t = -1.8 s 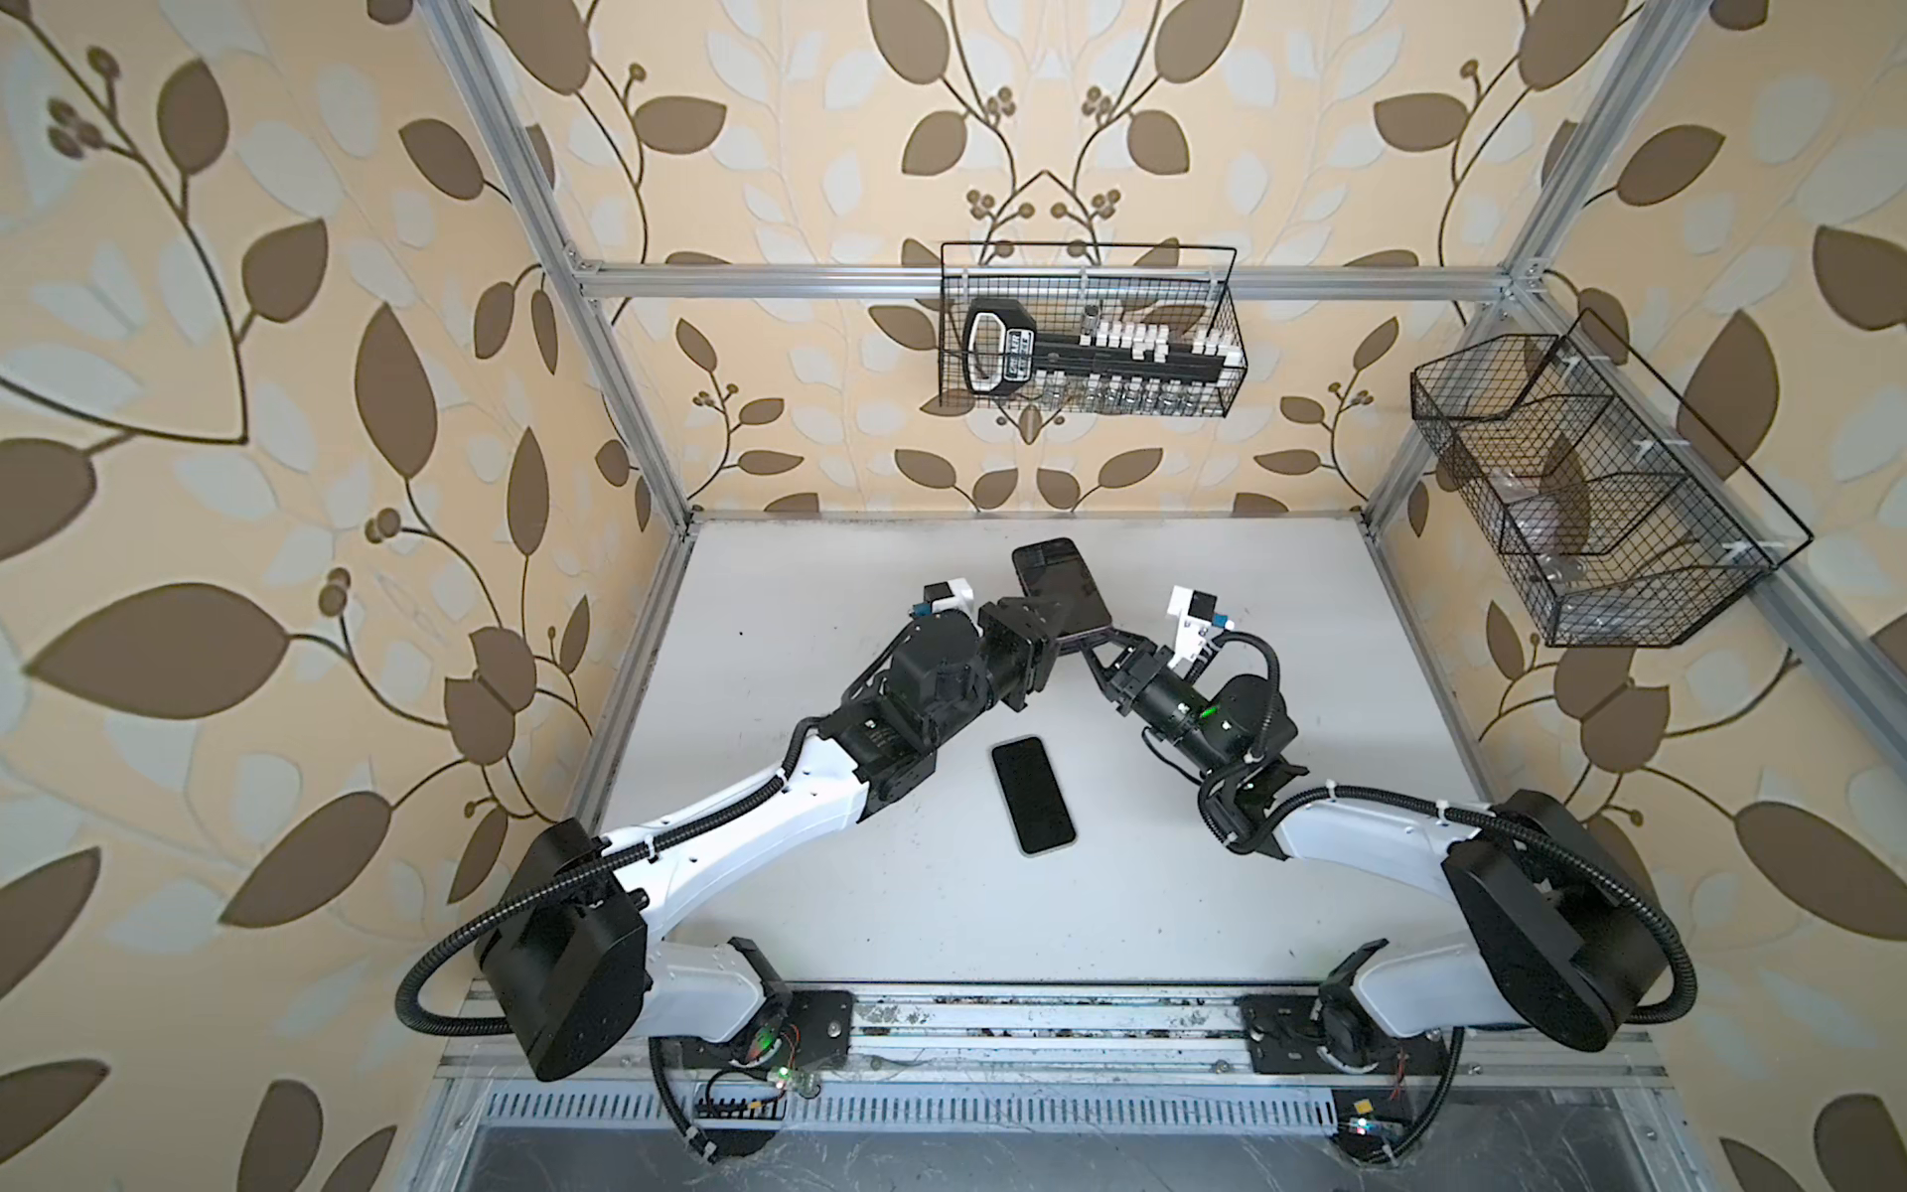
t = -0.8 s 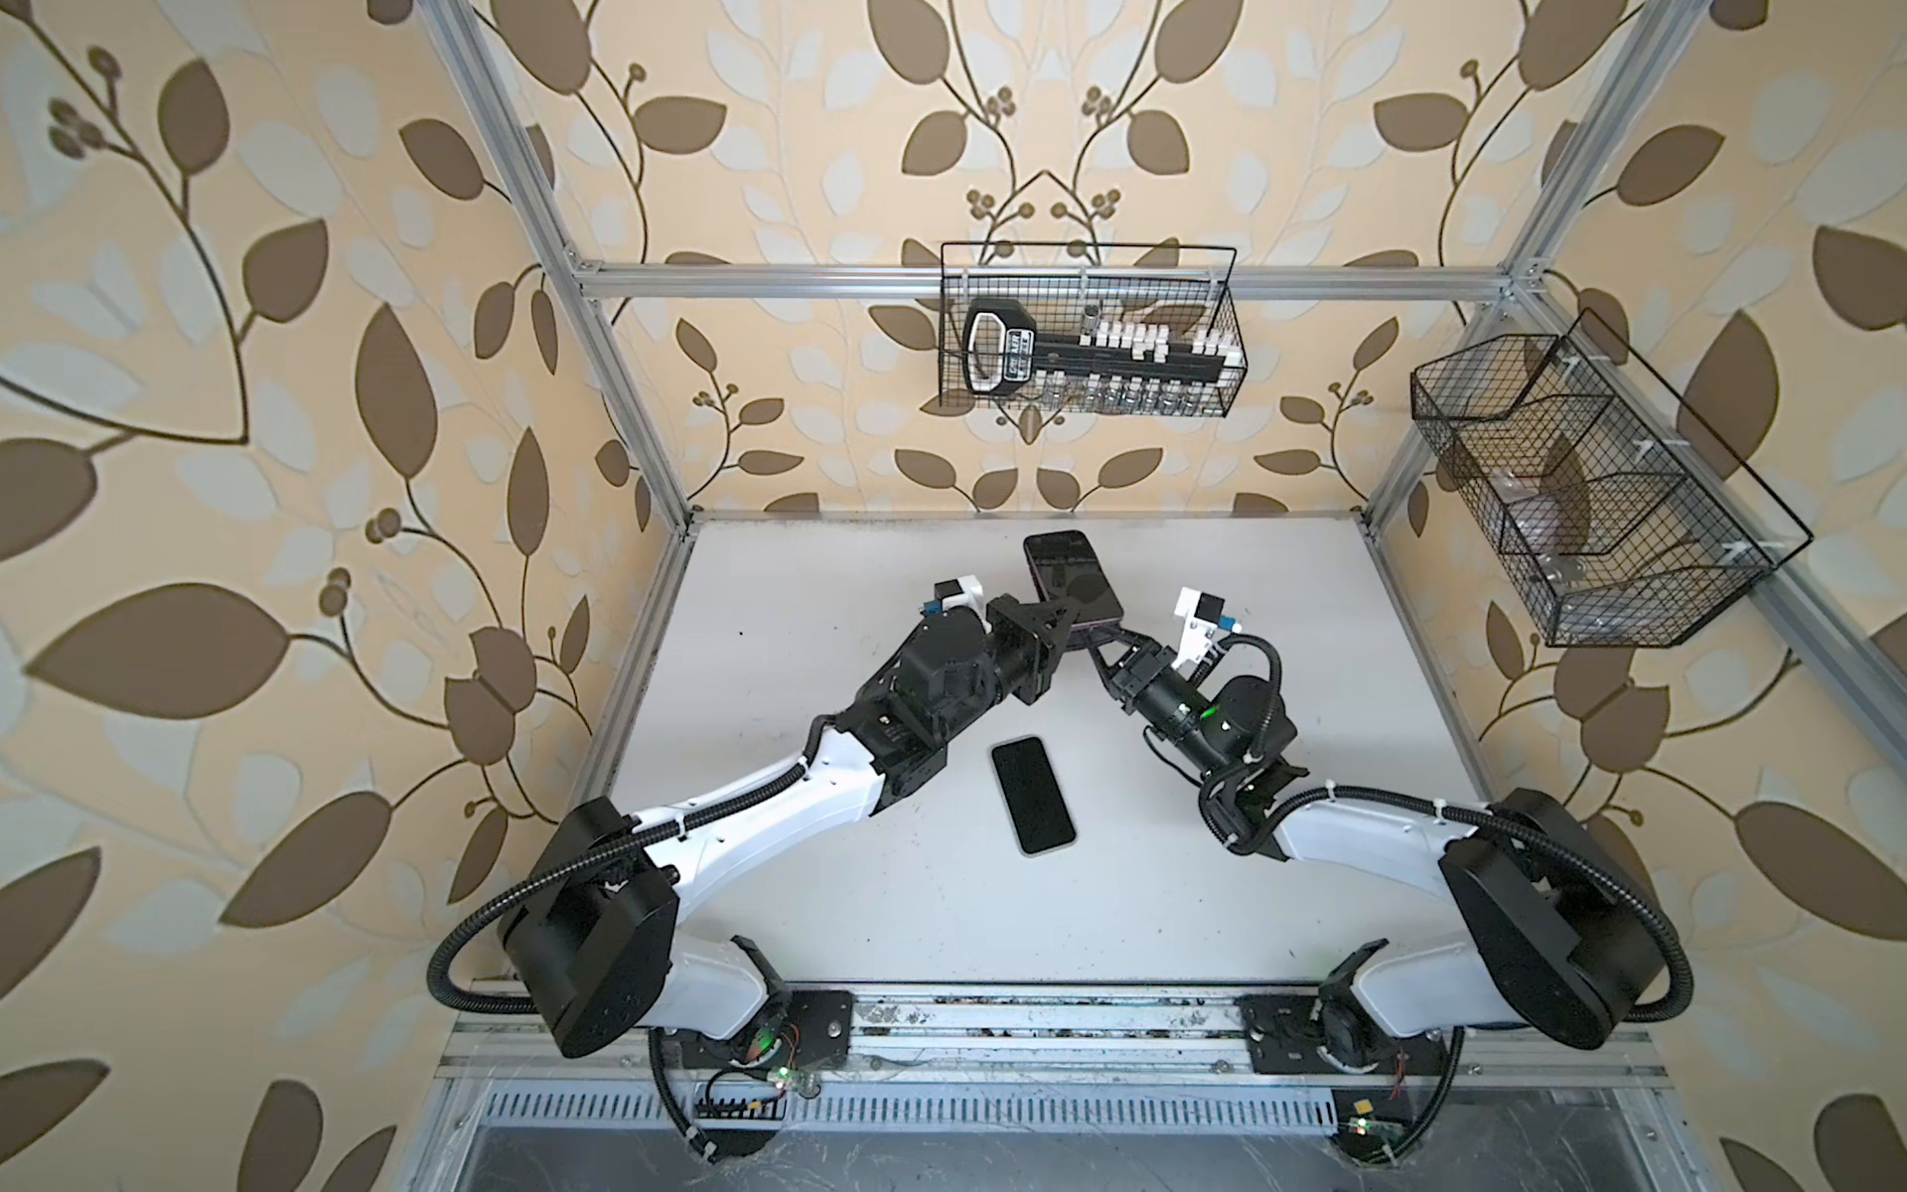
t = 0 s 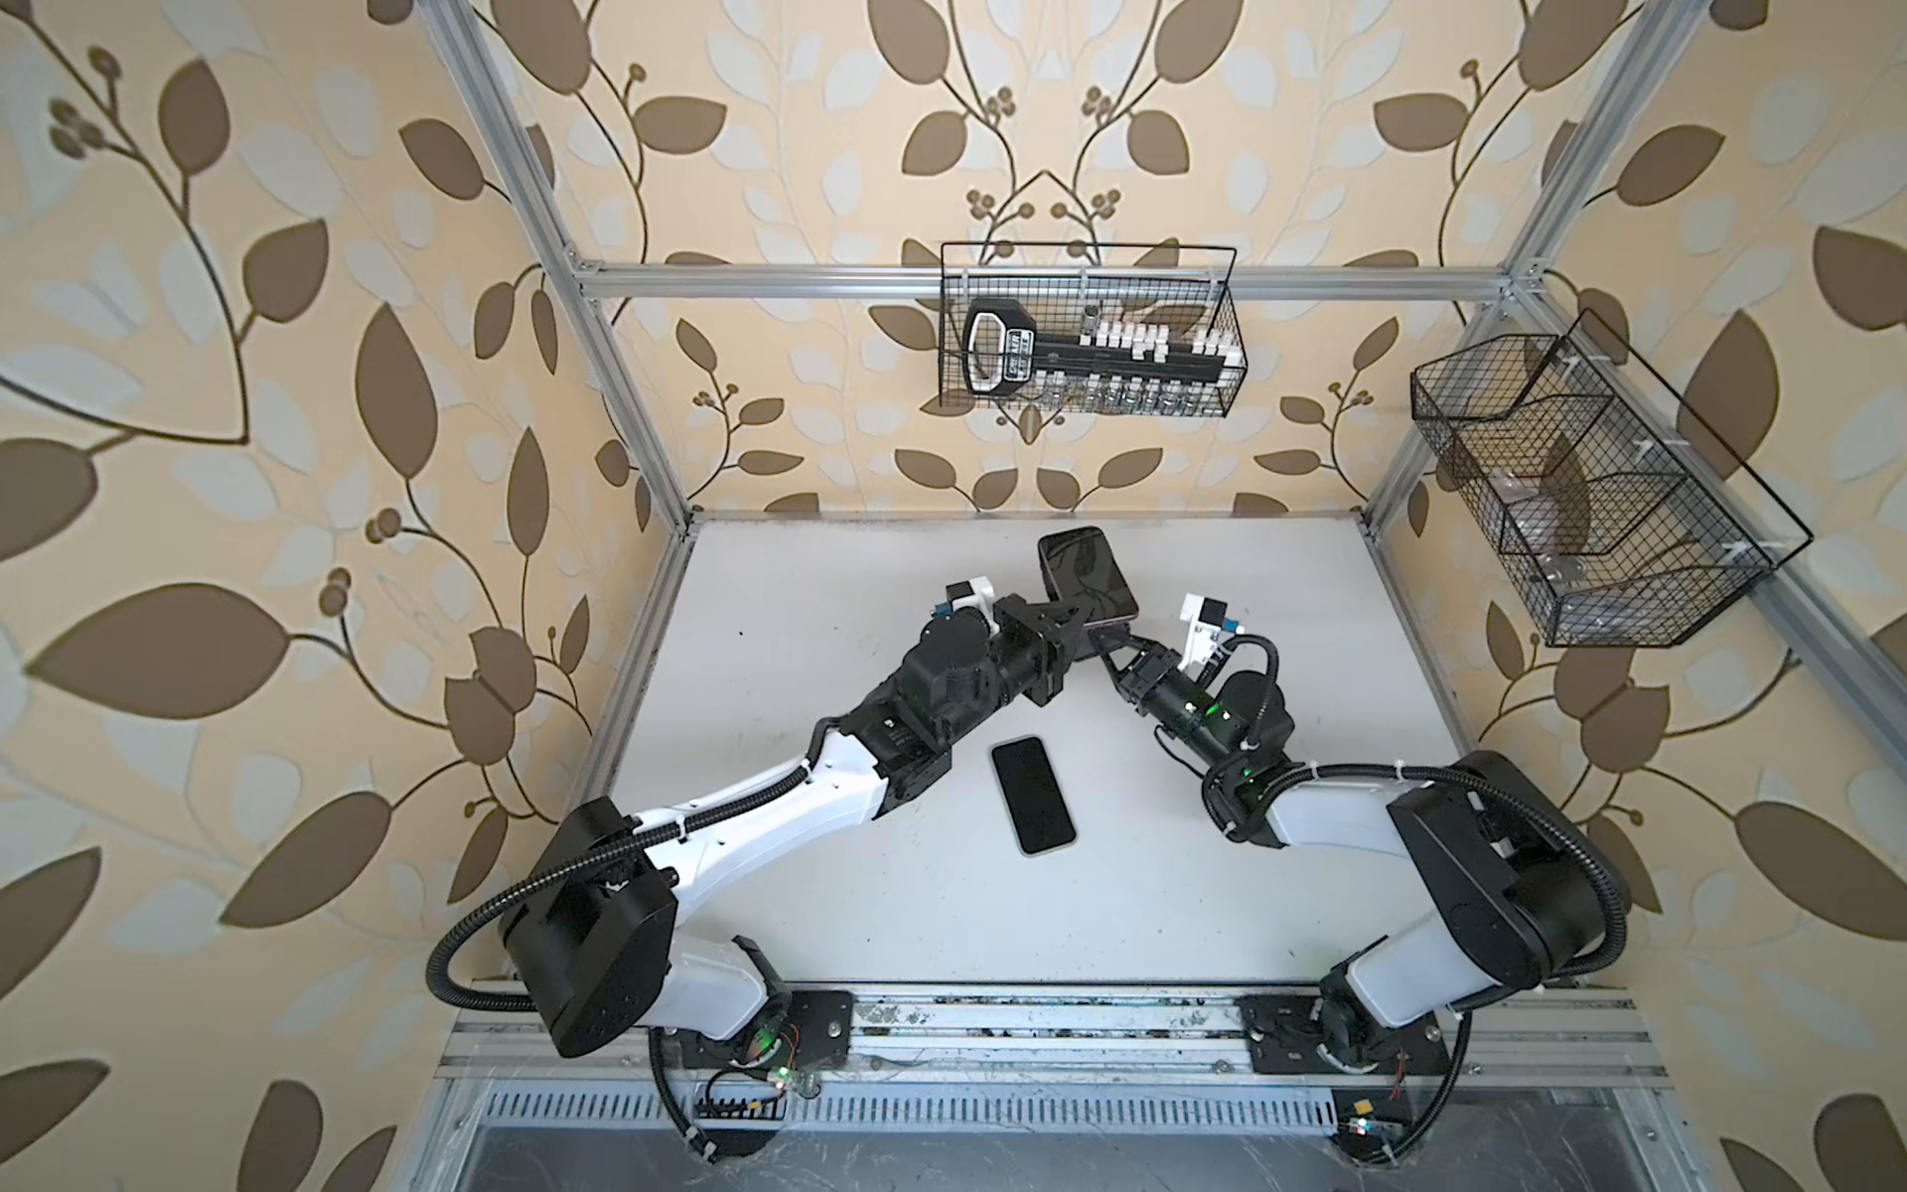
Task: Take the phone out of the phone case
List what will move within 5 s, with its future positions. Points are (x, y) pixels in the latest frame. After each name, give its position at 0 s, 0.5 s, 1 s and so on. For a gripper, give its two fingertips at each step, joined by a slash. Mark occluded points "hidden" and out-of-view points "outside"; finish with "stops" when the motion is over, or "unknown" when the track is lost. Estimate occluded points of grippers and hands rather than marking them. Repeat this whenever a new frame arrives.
dark smartphone with purple edge: (1088, 575) (1109, 560) (1117, 584) (1097, 590) (1100, 617) (1101, 624) (1083, 631) (1076, 639) stops
black phone case: (1085, 596) (1117, 635) (1213, 644) (1251, 676) stops
left gripper: (1091, 596)/(1085, 617) (1109, 587)/(1102, 608) (1109, 611)/(1102, 629) (1093, 617)/(1088, 635) (1093, 635)/(1085, 653) (1101, 638)/(1089, 656) (1080, 643)/(1068, 660) (1073, 653)/(1061, 668) (1074, 656)/(1060, 671) (1063, 654)/(1041, 673) (970, 645)/(974, 673)
right gripper: (1123, 638)/(1105, 656) (1147, 665)/(1135, 679) (1234, 676)/(1222, 691) (1275, 697)/(1263, 715) (1281, 697)/(1266, 715) (1286, 687)/(1270, 716) (1251, 687)/(1233, 722) (1225, 703)/(1219, 740) (1224, 703)/(1221, 742) (1207, 709)/(1203, 749) (1132, 741)/(1125, 785)

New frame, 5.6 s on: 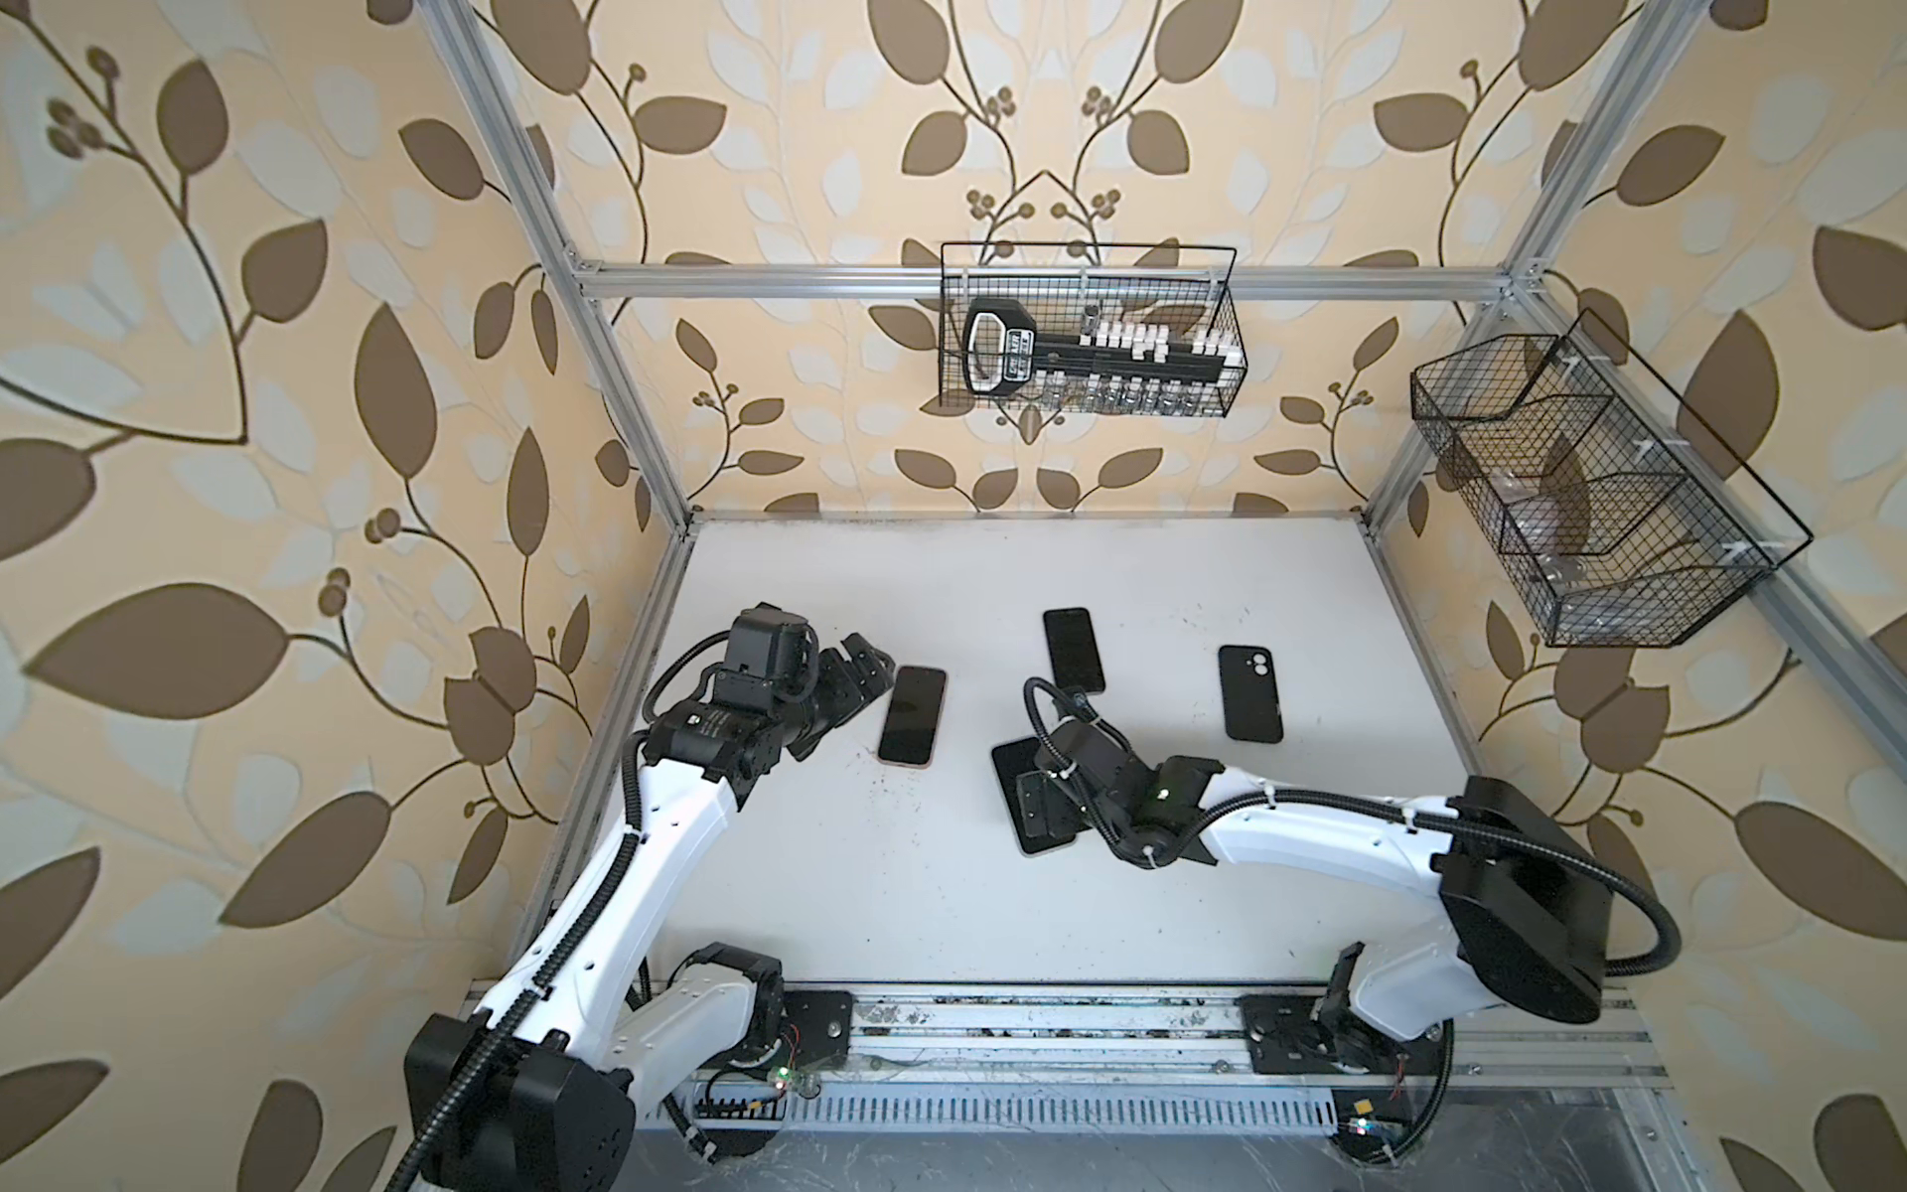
smartphone in pale blue case: (1031, 793) (1031, 793) (1031, 793) (1031, 793) (1032, 782) (1034, 766) (1034, 751) (1028, 751) (1019, 748) (1041, 693) (1064, 638)
left gripper: (858, 635)/(894, 673) (853, 665)/(891, 706) (851, 670)/(891, 712) (849, 670)/(891, 712) (898, 691)/(908, 733) (972, 721)/(934, 765) (998, 703)/(971, 745) (1004, 703)/(980, 733) (998, 706)/(986, 724) (1015, 662)/(1006, 679) (1031, 617)/(1025, 635)
right gripper: (1043, 778)/(1031, 828) (1011, 798)/(1009, 843) (1005, 805)/(1008, 846) (1007, 810)/(1012, 846) (1011, 795)/(1019, 834) (1018, 771)/(1029, 814) (1013, 757)/(1031, 805) (1004, 754)/(1025, 802) (998, 748)/(1019, 799) (1049, 733)/(1062, 767) (1100, 718)/(1105, 736)

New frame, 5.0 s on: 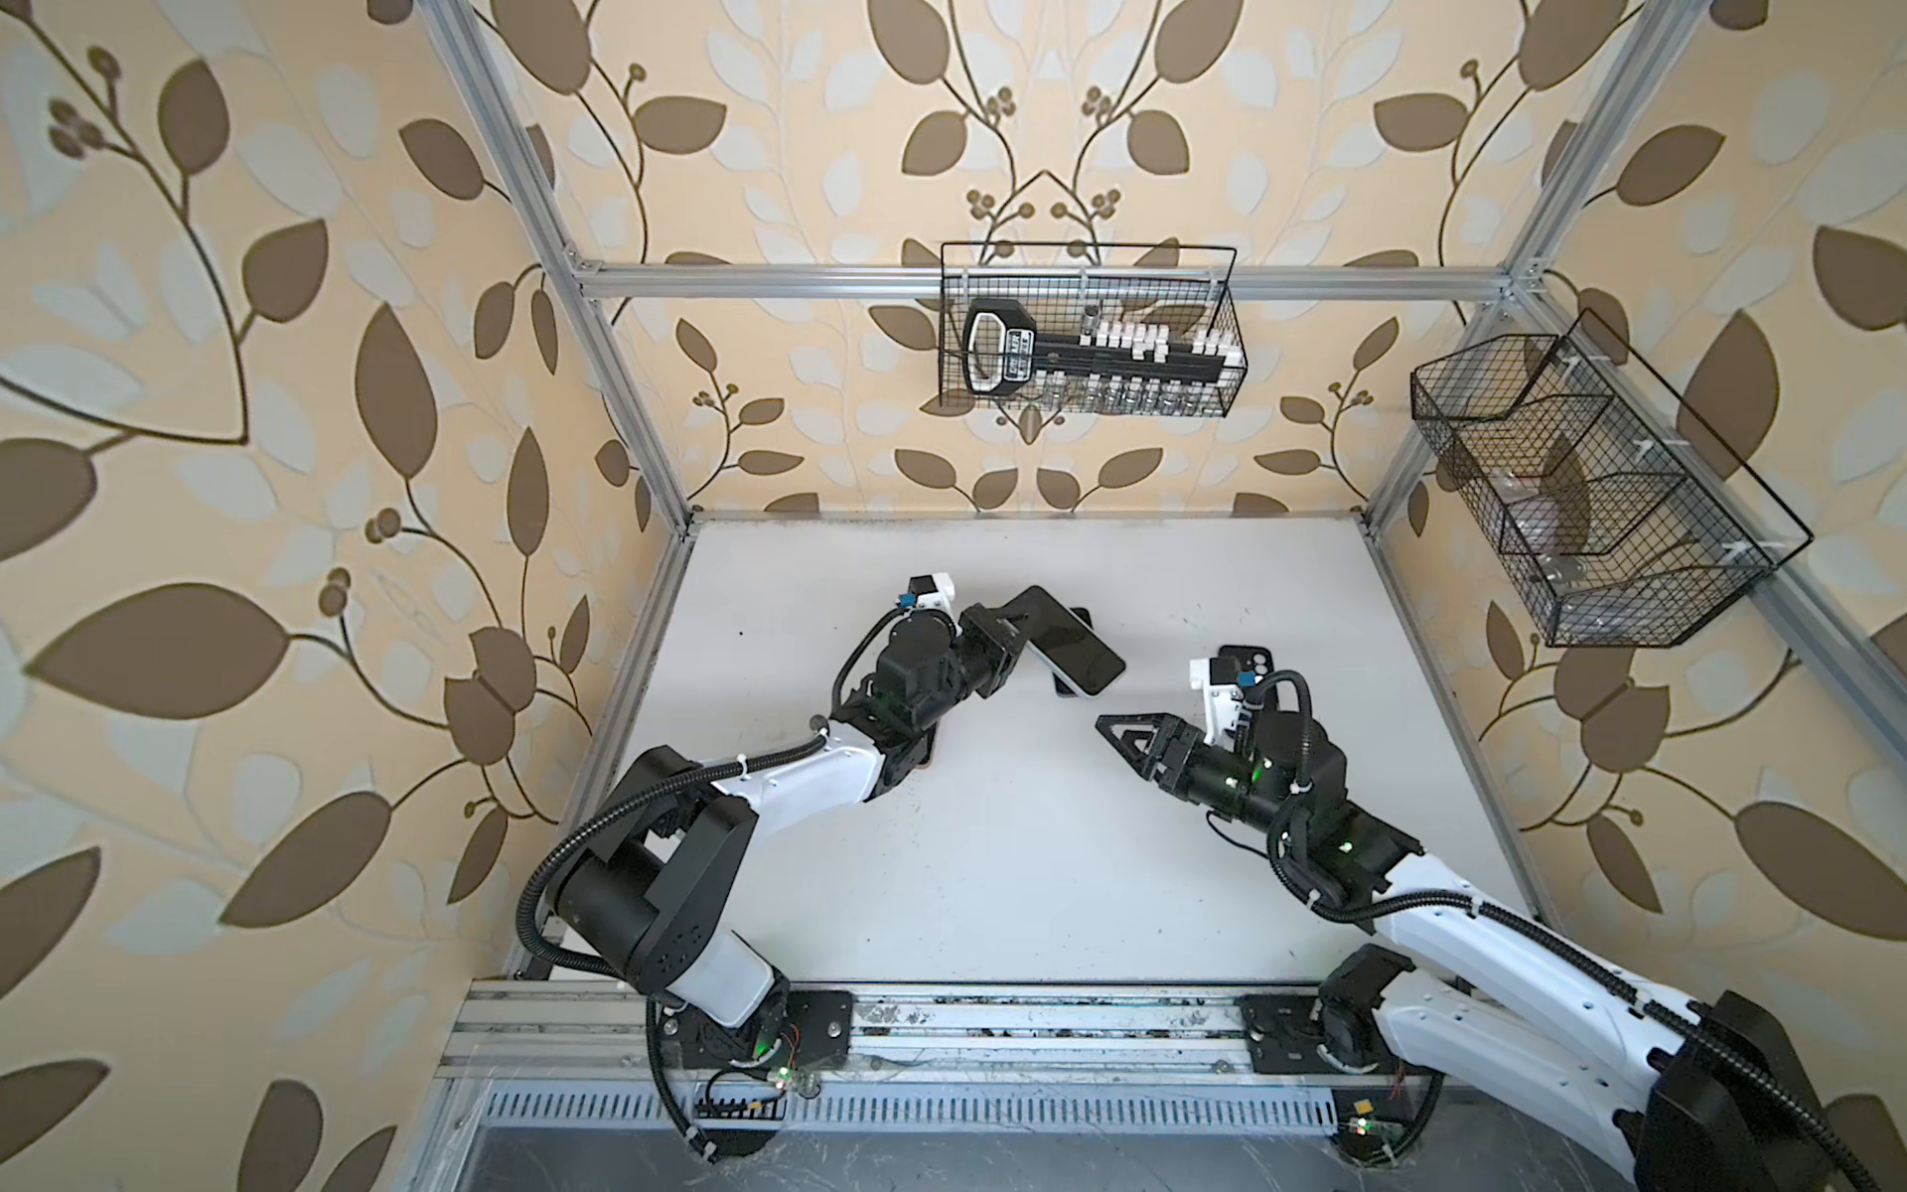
right gripper: (1100, 718)/(1105, 736) (1102, 685)/(1105, 700) (1100, 679)/(1102, 694) (1093, 672)/(1097, 687) (1091, 670)/(1094, 685) (1085, 670)/(1088, 685) (1080, 663)/(1083, 678) (1079, 664)/(1082, 680) (1082, 670)/(1085, 688) (1090, 712)/(1093, 730) (1109, 701)/(1104, 716)

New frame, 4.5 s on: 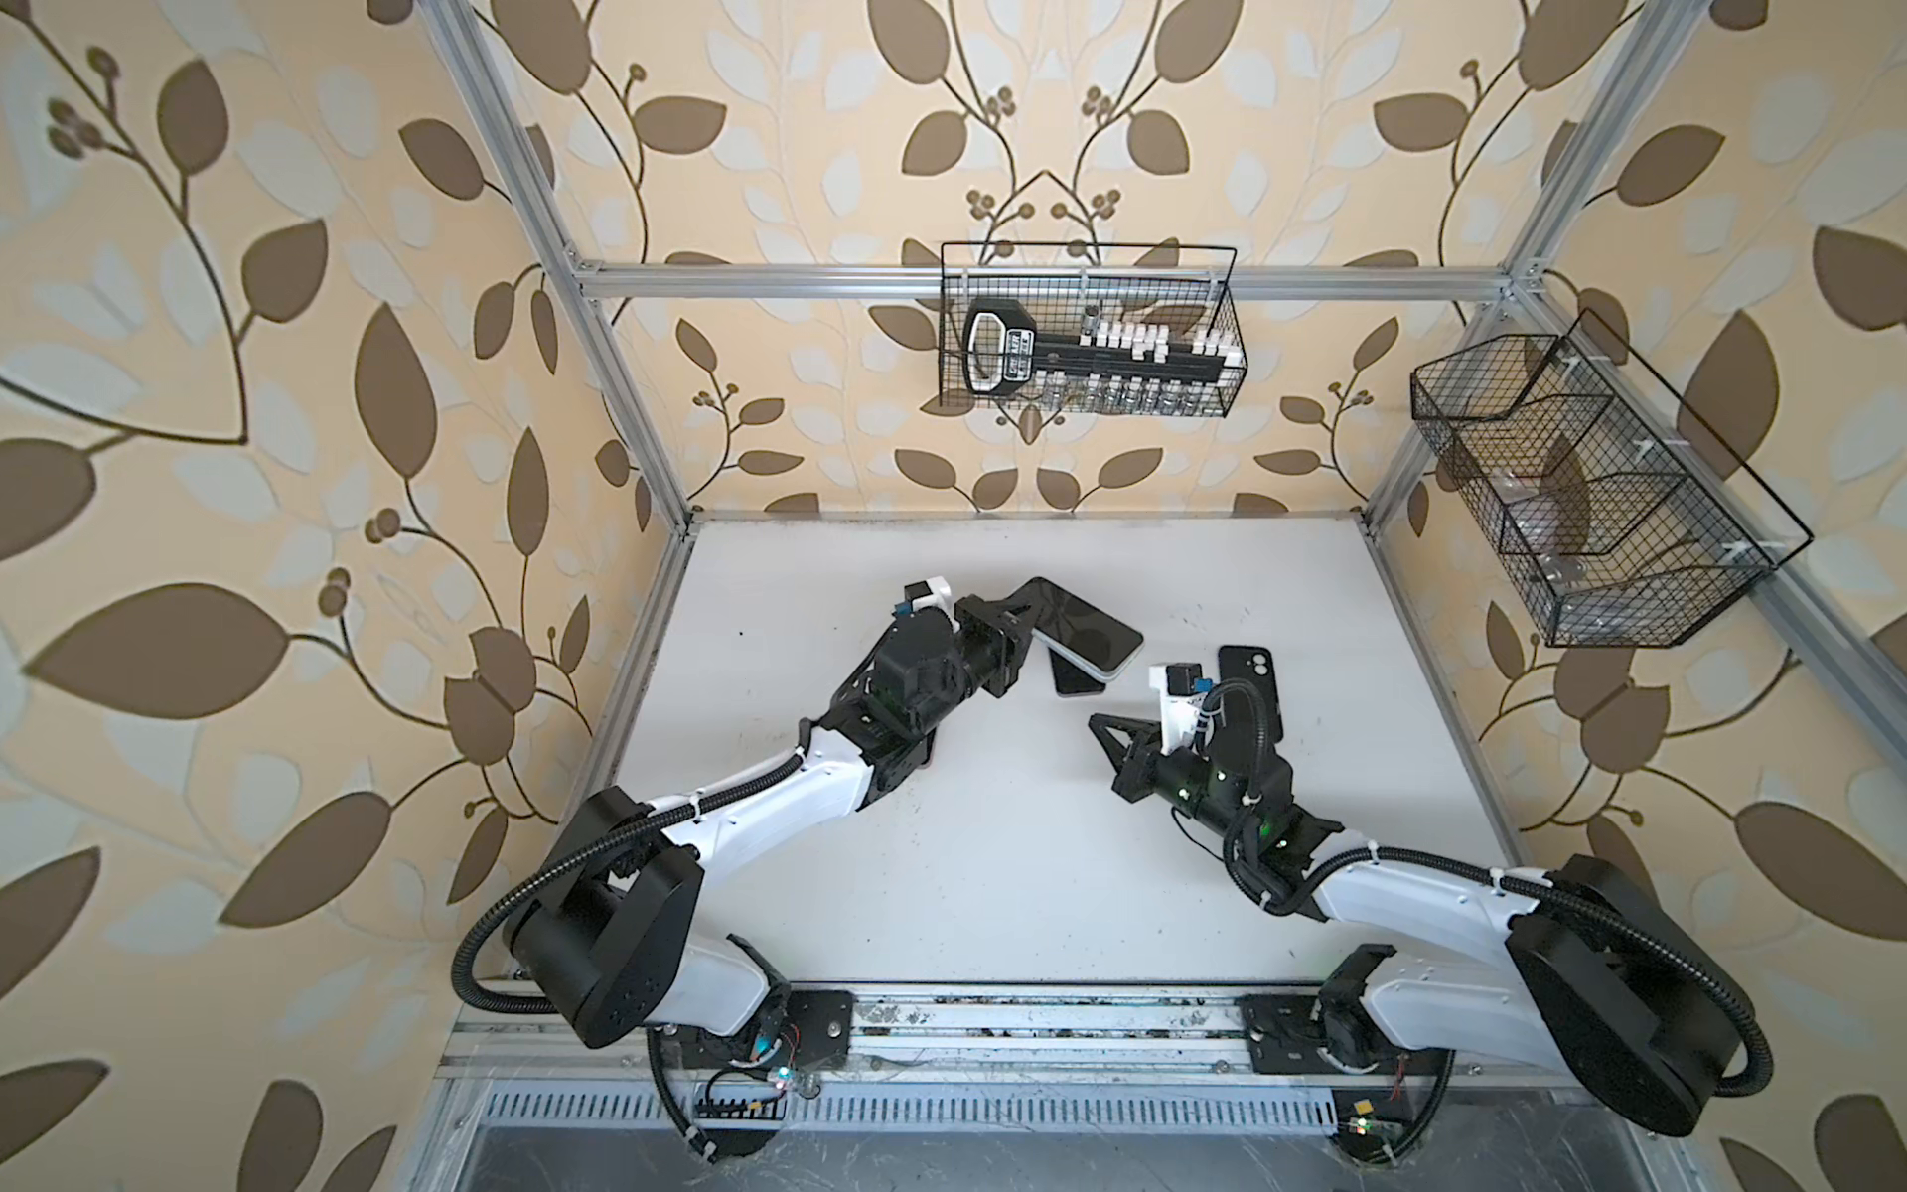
left gripper: (1040, 608)/(1031, 629) (1044, 583)/(1035, 604) (1052, 564)/(1043, 582) (1060, 562)/(1050, 576) (1066, 577)/(1054, 589) stops
right gripper: (1091, 715)/(1093, 733) (1111, 700)/(1105, 715) (1132, 663)/(1113, 685) (1139, 643)/(1112, 676) (1116, 669)/(1094, 703) (1097, 679)/(1076, 712) (1091, 684)/(1072, 715) (1086, 690)/(1073, 718) stops

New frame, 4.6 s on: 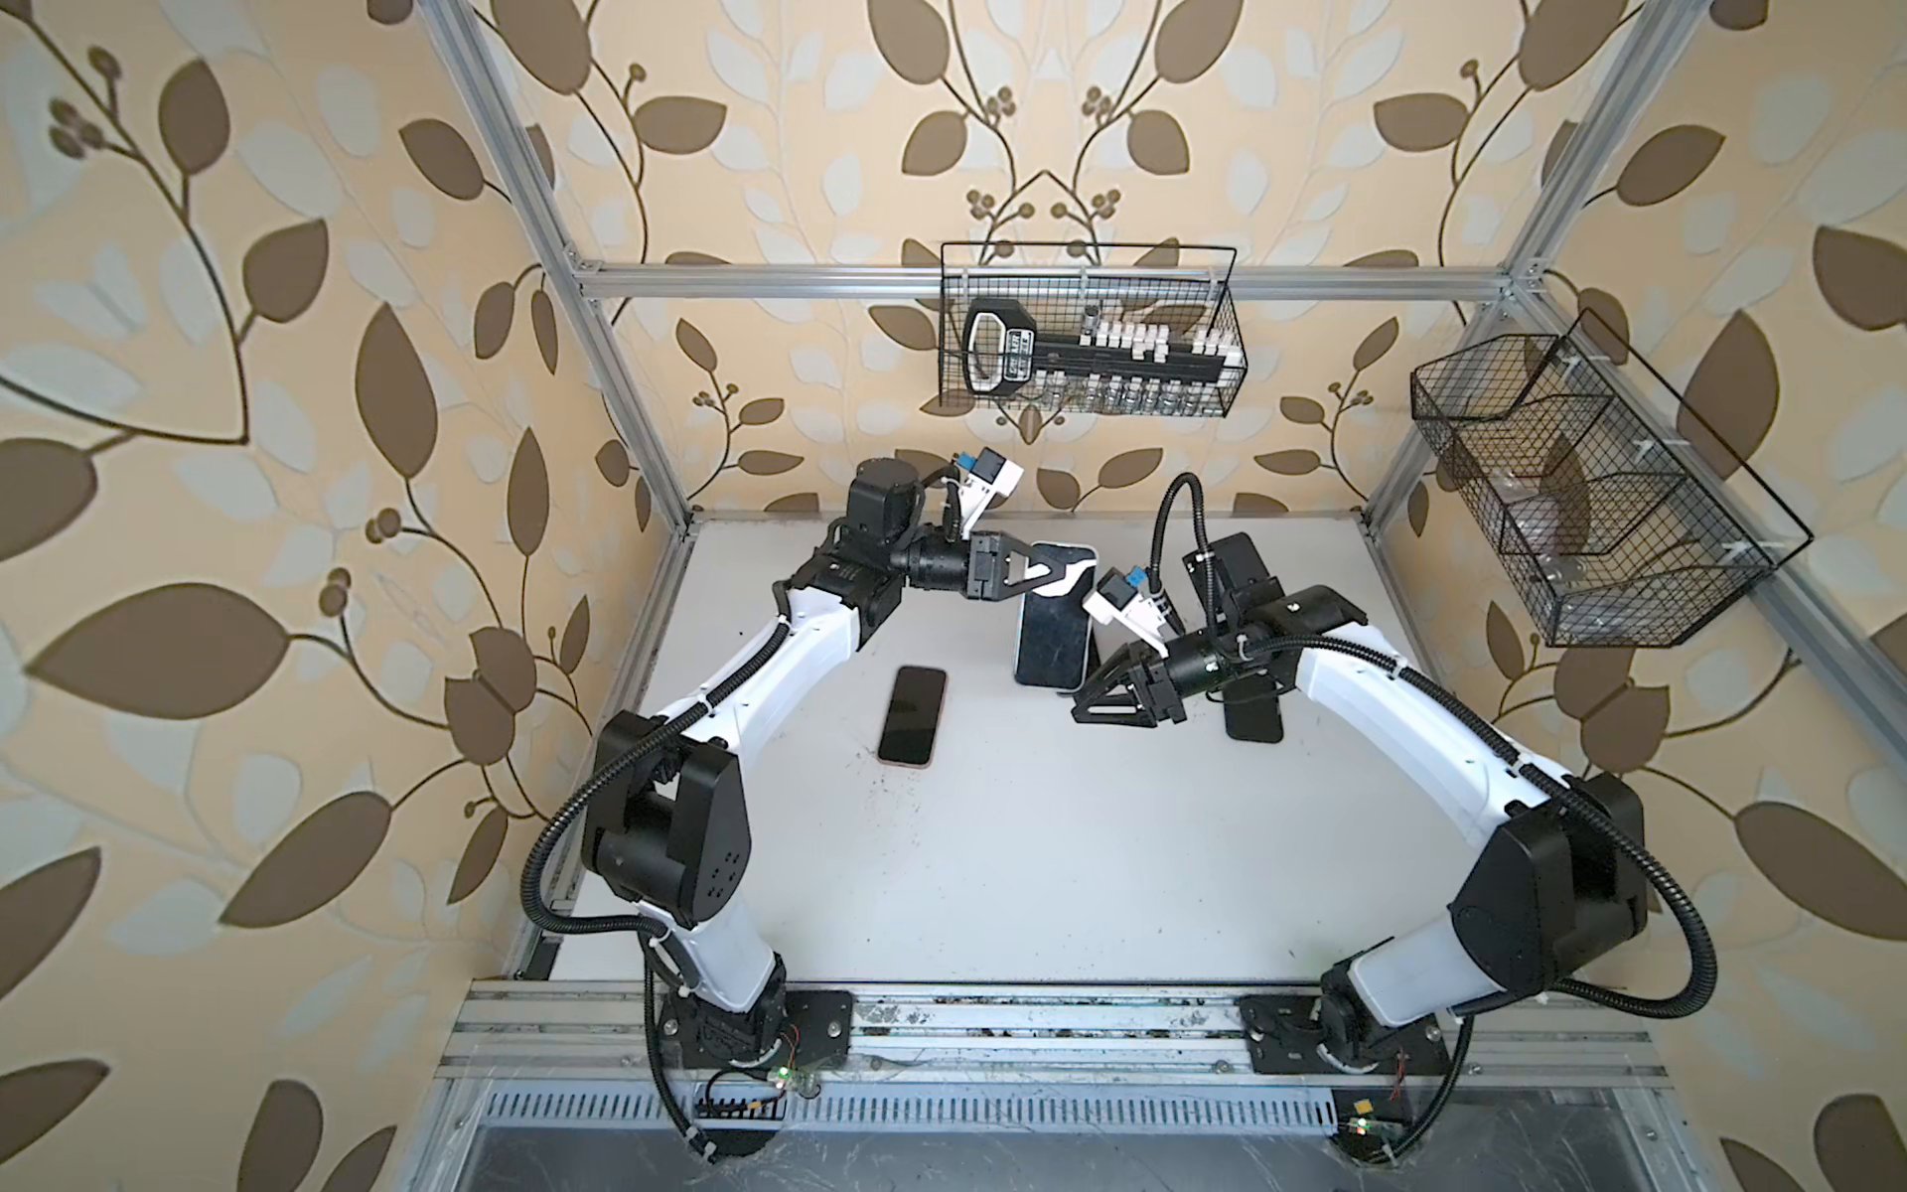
smartphone in pale blue case: (1055, 617) (1062, 622) (1070, 627) (1070, 630) (1060, 639) (1054, 642) (1052, 638) (1016, 616) stops
left gripper: (1067, 569)/(1055, 581) (1074, 573)/(1062, 585) (1082, 577)/(1070, 589) (1082, 580)/(1070, 592) (1075, 590)/(1063, 600) (1071, 592)/(1059, 603) (1067, 585)/(1055, 600) (1005, 572)/(995, 589) stops
right gripper: (1070, 691)/(1073, 718) (1077, 693)/(1075, 717) (1085, 694)/(1078, 716) (1086, 696)/(1077, 717) (1074, 706)/(1065, 729) (1059, 702)/(1051, 726) (1046, 686)/(1039, 710) (1114, 656)/(1092, 673) (1094, 657)/(1079, 669) (1076, 660)/(1065, 673) (1067, 660)/(1058, 675)

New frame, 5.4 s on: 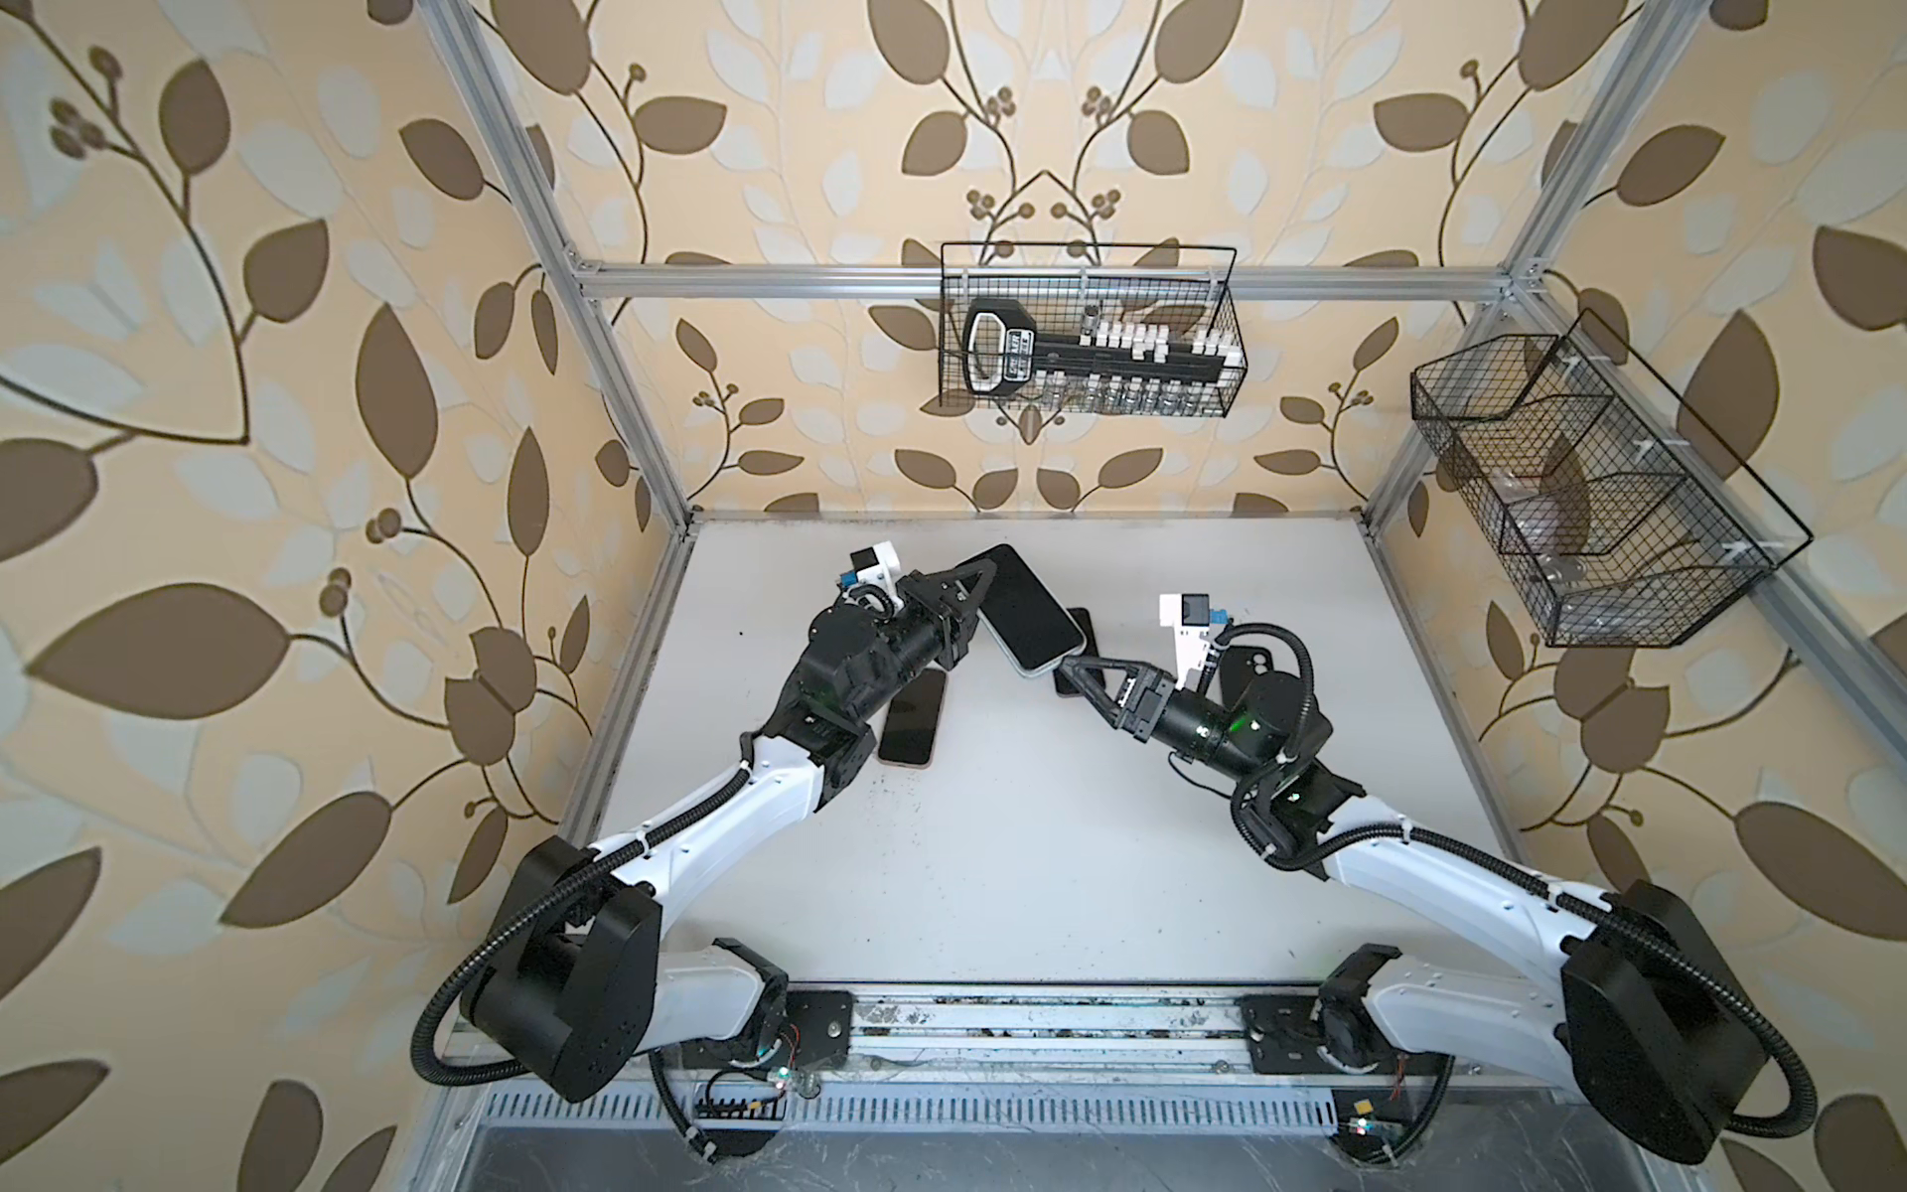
smartphone in pale blue case: (1019, 608) (1023, 607) (1026, 604) (1028, 602) (1045, 617) (1056, 622) (1071, 625) (1080, 623) (1075, 617) stops
left gripper: (992, 569)/(983, 590) (996, 568)/(988, 589) (999, 565)/(990, 586) (1001, 563)/(992, 584) (1018, 571)/(1010, 592) (1034, 577)/(1023, 598) (1039, 568)/(1027, 606) (1041, 567)/(1030, 621) (1044, 582)/(1034, 647) (1047, 598)/(1038, 673) (1049, 608)/(1040, 688)
right gripper: (1070, 656)/(1061, 670) (1075, 653)/(1066, 666) (1079, 653)/(1069, 665) (1079, 653)/(1067, 665) (1101, 653)/(1087, 674) (1115, 657)/(1100, 681) (1126, 659)/(1111, 681) (1129, 656)/(1114, 676) (1121, 649)/(1106, 668) (1113, 642)/(1098, 660) (1109, 638)/(1093, 656)

